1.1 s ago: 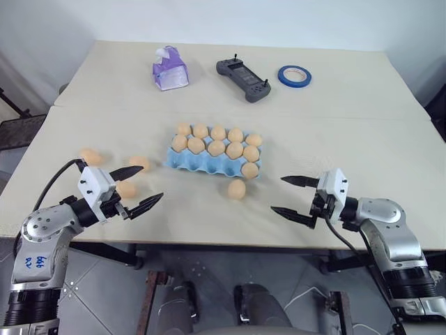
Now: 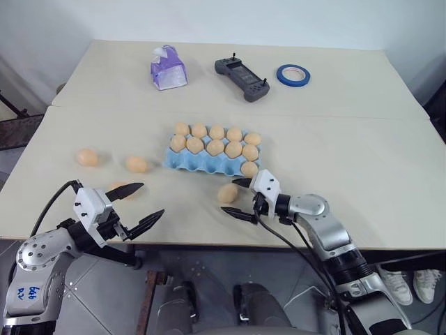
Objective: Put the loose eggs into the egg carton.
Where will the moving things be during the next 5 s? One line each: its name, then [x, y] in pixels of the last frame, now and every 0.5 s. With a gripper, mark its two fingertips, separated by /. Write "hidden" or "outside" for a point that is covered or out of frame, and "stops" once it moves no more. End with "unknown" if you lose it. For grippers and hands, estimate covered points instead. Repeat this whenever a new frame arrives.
brown egg: [228, 193] [227, 191] [227, 165] [233, 161] [234, 165] [234, 165] [234, 165] [236, 165] [238, 165] stops
brown egg: [121, 191] [121, 191] [121, 191] [124, 190] [125, 190] [127, 190] [129, 190] [172, 174] [214, 159] [217, 161] [220, 161]
brown egg: [137, 165] [137, 165] [137, 165] [139, 164] [140, 163] [140, 163] [140, 163] [142, 163] [144, 162] hidden [146, 161]
brown egg: [88, 158] [88, 158] [88, 158] [90, 157] [91, 156] [91, 156] [91, 156] [94, 155] [96, 154] stops
left gripper: [144, 184]/[165, 209] [149, 184]/[170, 211] [151, 186]/[172, 211] [139, 182]/[163, 206] [127, 181]/[153, 200] [123, 182]/[149, 193] [120, 184]/[146, 186] [165, 166]/[187, 175] [204, 150]/[223, 168] [169, 161]/[187, 183] [107, 179]/[135, 193]
right gripper: [231, 181]/[220, 207] [223, 181]/[215, 201] [222, 156]/[214, 173] [246, 157]/[237, 181] [260, 168]/[251, 198] [257, 175]/[249, 207] [254, 182]/[247, 215] [263, 181]/[251, 211] [271, 180]/[255, 207] [265, 177]/[251, 206] [256, 176]/[245, 208]

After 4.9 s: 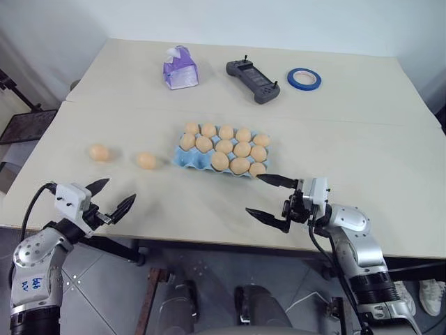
brown egg: [146, 161] [146, 162] [145, 163] [167, 159] [199, 156] [199, 161] stops
brown egg: [99, 153] [98, 153] [97, 154] [97, 153] [98, 153] hidden [98, 153] [101, 152] [95, 154] [96, 150] [157, 147]
left gripper: [110, 178]/[136, 194] [120, 169]/[145, 180] [137, 156]/[158, 163] [159, 147]/[179, 158] [192, 134]/[211, 153] [140, 146]/[162, 164] [71, 186]/[105, 188] [70, 157]/[103, 158] [82, 142]/[113, 141] [85, 143]/[109, 144] [153, 138]/[170, 148]

